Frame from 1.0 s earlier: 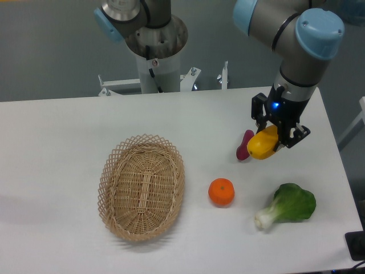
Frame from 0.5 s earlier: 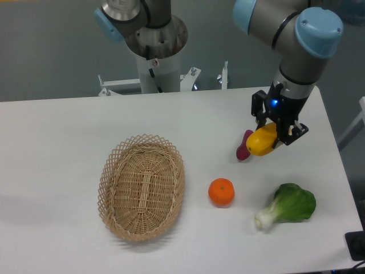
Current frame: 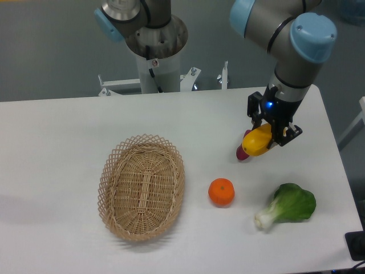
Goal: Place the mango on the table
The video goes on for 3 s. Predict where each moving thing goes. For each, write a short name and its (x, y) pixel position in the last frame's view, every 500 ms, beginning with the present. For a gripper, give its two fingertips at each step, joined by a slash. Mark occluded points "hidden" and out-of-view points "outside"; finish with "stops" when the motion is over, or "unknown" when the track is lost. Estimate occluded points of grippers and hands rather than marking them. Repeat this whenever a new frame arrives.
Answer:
yellow mango: (260, 139) (262, 143) (274, 142) (282, 140) (280, 141) (278, 144) (275, 146)
gripper: (270, 145)/(256, 133) (268, 150)/(257, 137) (283, 147)/(274, 134) (286, 145)/(280, 133) (285, 148)/(275, 131) (294, 151)/(279, 128) (307, 153)/(285, 128)

